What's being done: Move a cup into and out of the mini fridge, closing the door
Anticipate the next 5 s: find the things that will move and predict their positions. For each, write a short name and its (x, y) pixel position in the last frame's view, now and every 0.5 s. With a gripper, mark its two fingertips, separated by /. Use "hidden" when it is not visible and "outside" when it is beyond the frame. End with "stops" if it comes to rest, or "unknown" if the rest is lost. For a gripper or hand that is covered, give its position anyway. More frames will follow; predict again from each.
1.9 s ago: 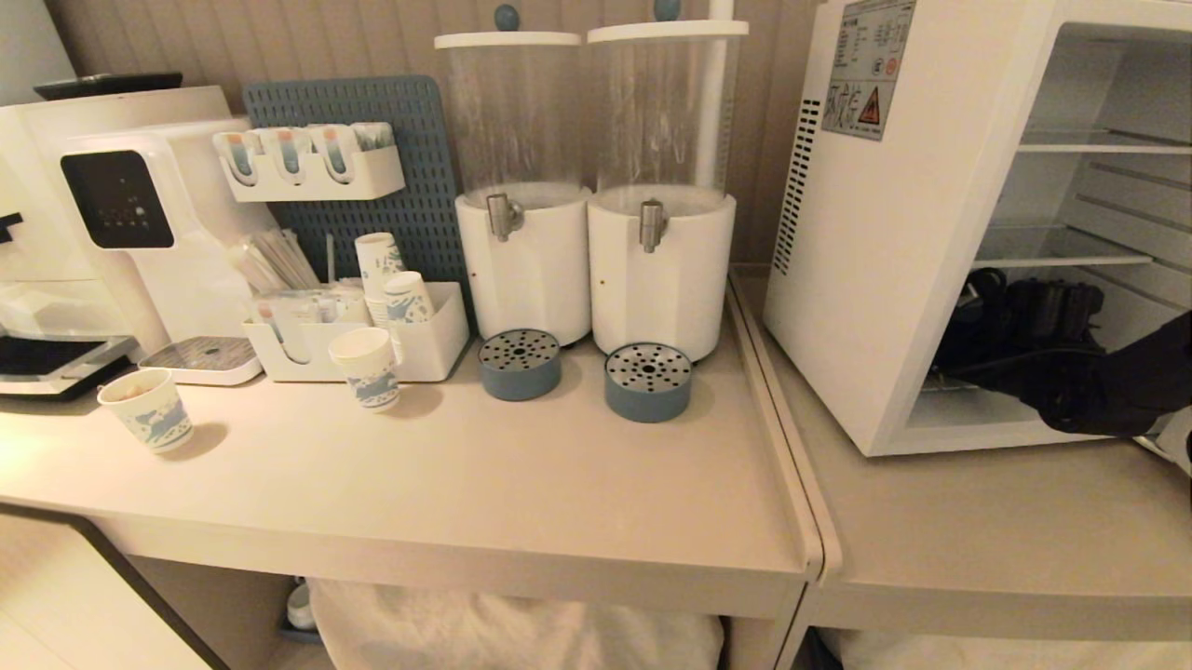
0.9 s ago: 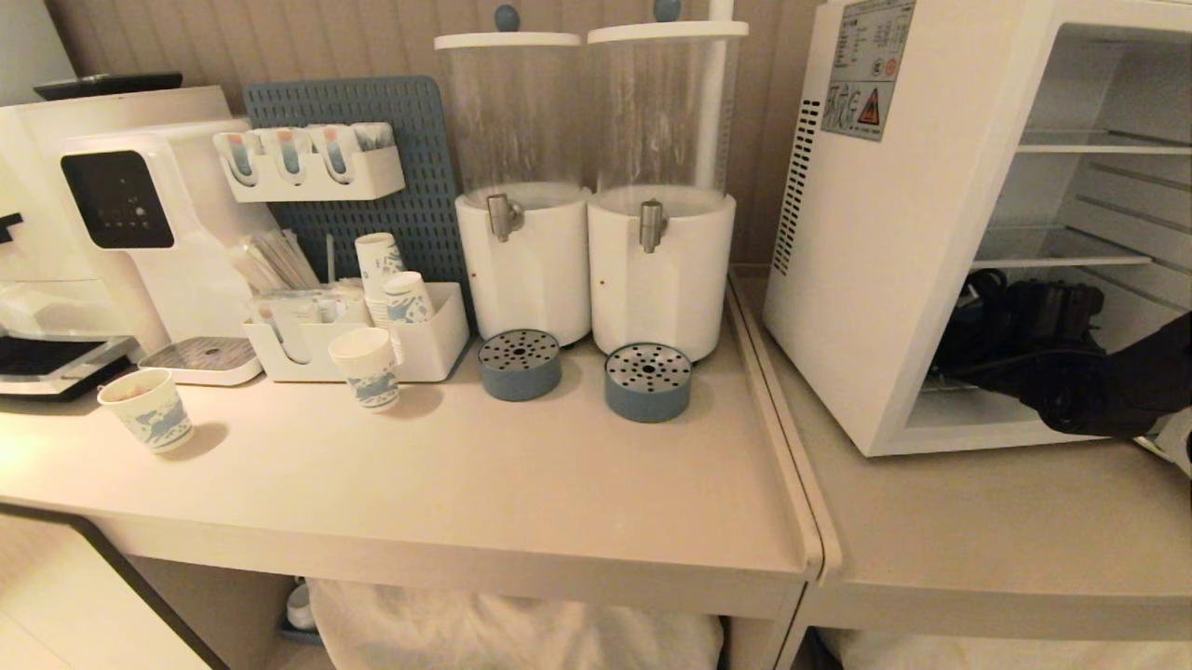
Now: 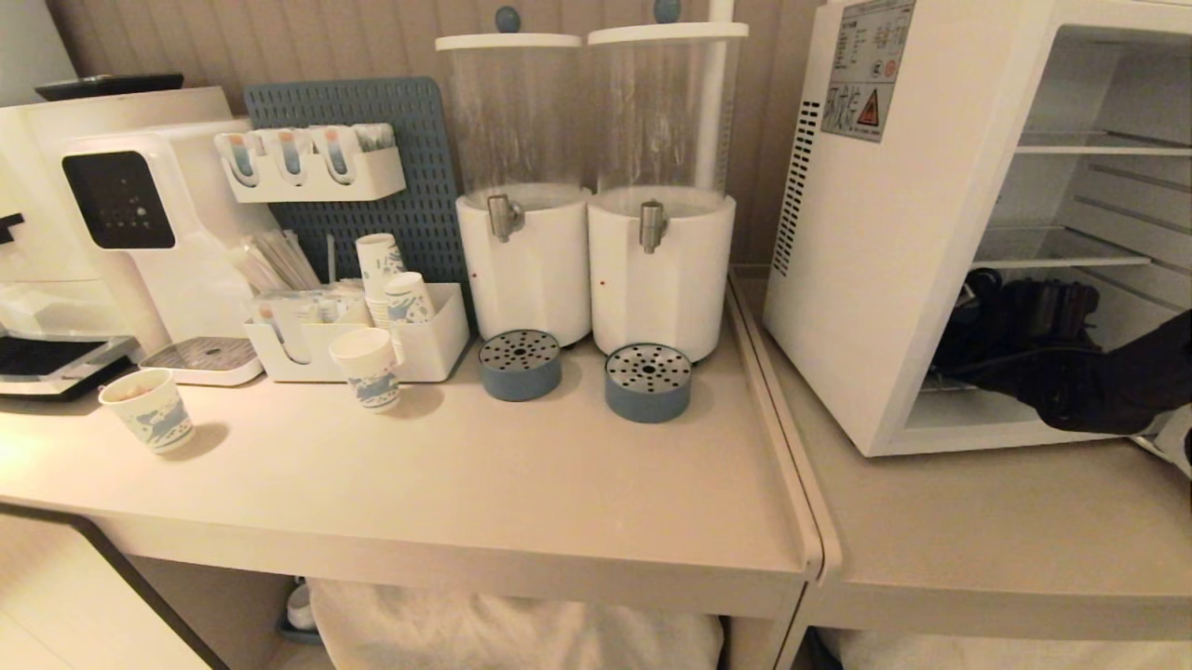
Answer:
robot's right gripper: (862, 357)/(900, 353) (857, 359)/(905, 354) (857, 357)/(907, 351) (854, 344)/(907, 338) (853, 348)/(907, 341) (855, 368)/(910, 361) (869, 377)/(925, 370) (884, 383)/(941, 378) (876, 359)/(938, 348) (855, 358)/(914, 346) (853, 352)/(911, 340)

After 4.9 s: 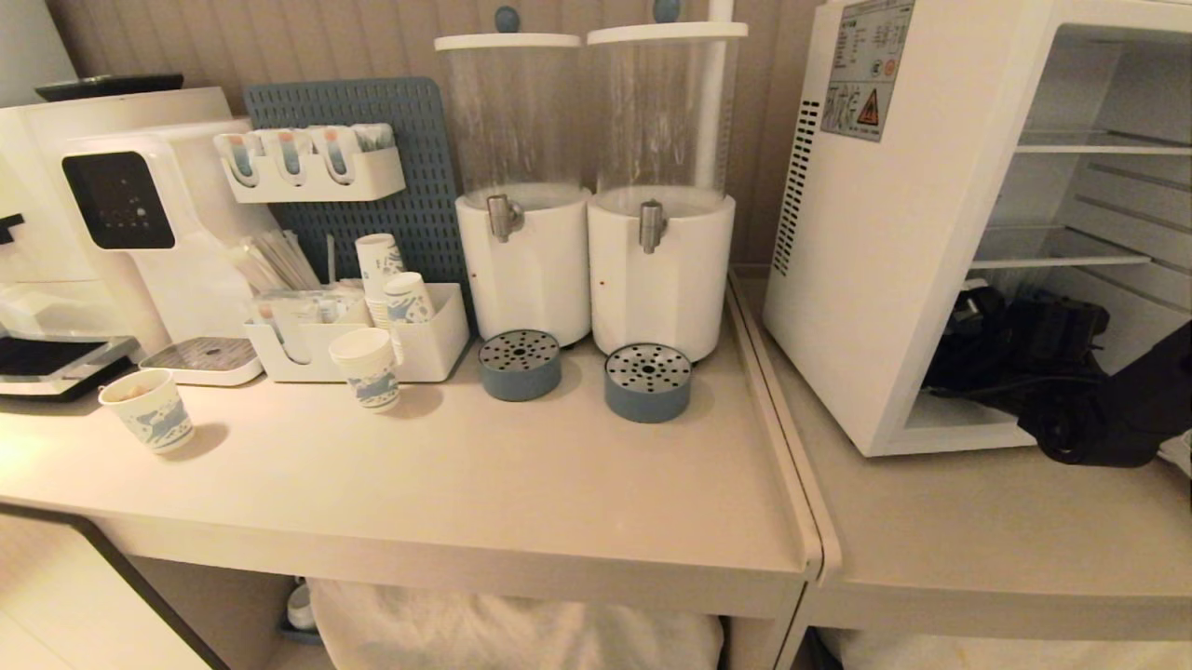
white ceramic mug: hidden hidden hidden hidden hidden (950, 335) (958, 327) (967, 328) (978, 329) (987, 336) (998, 342)
robot's right gripper: (853, 354)/(911, 342) (850, 348)/(908, 336) (853, 348)/(901, 338) (865, 353)/(899, 347) (892, 362)/(927, 356) (905, 369)/(940, 363) (914, 362)/(949, 355) (921, 365)/(957, 358) (934, 369)/(971, 362) (940, 374)/(978, 366) (953, 384)/(990, 375)

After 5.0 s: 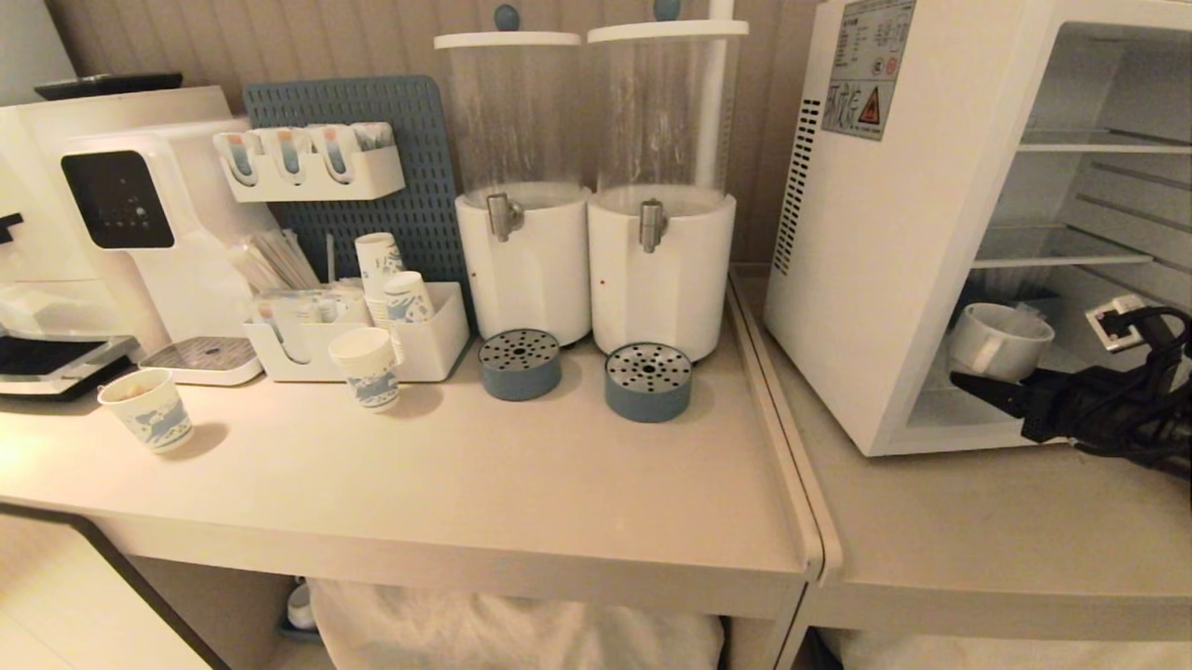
white ceramic mug: (998, 342) (1021, 353) (1058, 367) (1094, 374) (1130, 393) (1165, 460) hidden hidden hidden hidden hidden
robot's right gripper: (953, 384)/(990, 375) (970, 398)/(1008, 387) (998, 413)/(1037, 401) (1032, 421)/(1073, 405) (1062, 448)/(1101, 425) (1109, 509)/(1150, 475) (1188, 602)/outside outside outside outside outside

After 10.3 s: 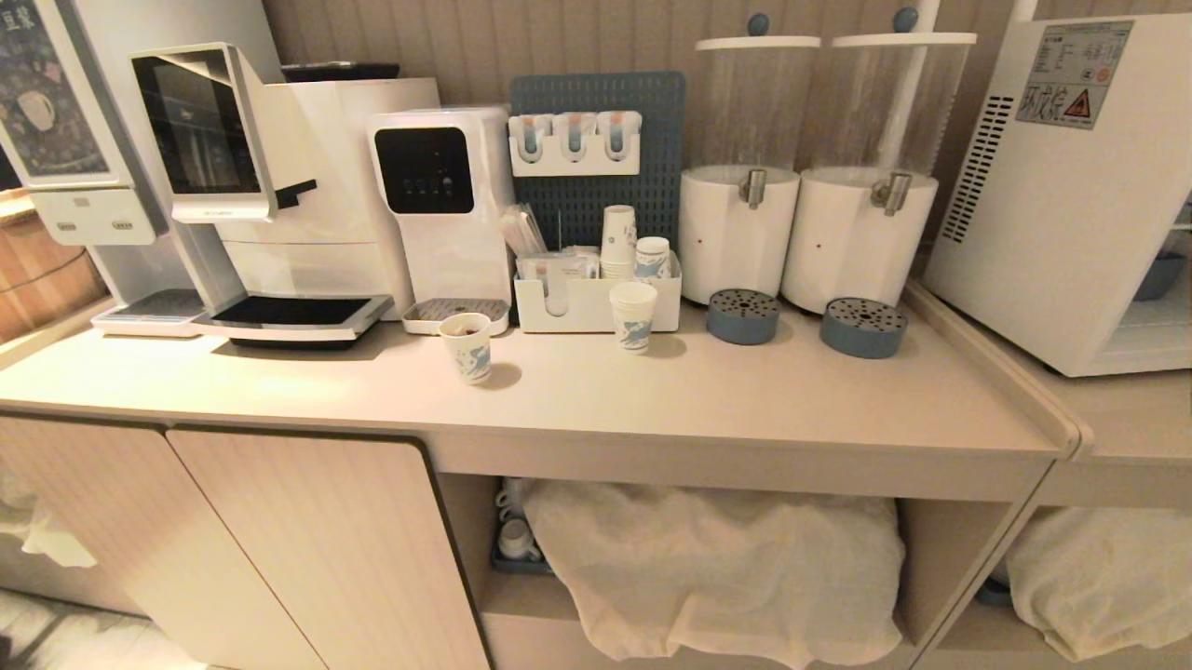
white ceramic mug: hidden hidden hidden (1074, 333) (948, 324) (881, 332) (863, 338) (857, 344) stops
robot's right gripper: outside outside outside (1010, 384)/(1052, 377) (907, 364)/(947, 354) (848, 359)/(887, 351) (834, 371)/(871, 364) (829, 378)/(864, 372) (829, 382)/(865, 376) (832, 388)/(868, 383) (833, 393)/(868, 388)

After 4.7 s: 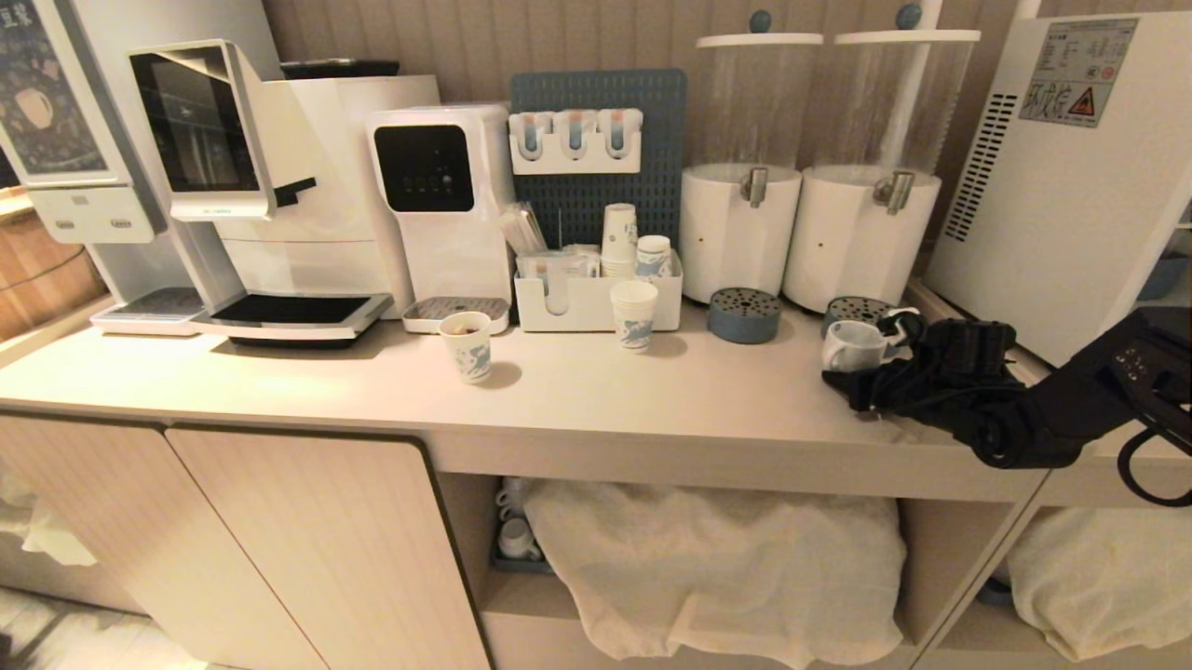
robot's right gripper: (833, 391)/(869, 386) (833, 395)/(868, 389) (834, 397)/(874, 392) (831, 400)/(879, 394) (836, 412)/(889, 404) (855, 424)/(916, 415) (895, 430)/(946, 421) (981, 439)/(982, 438) outside outside outside

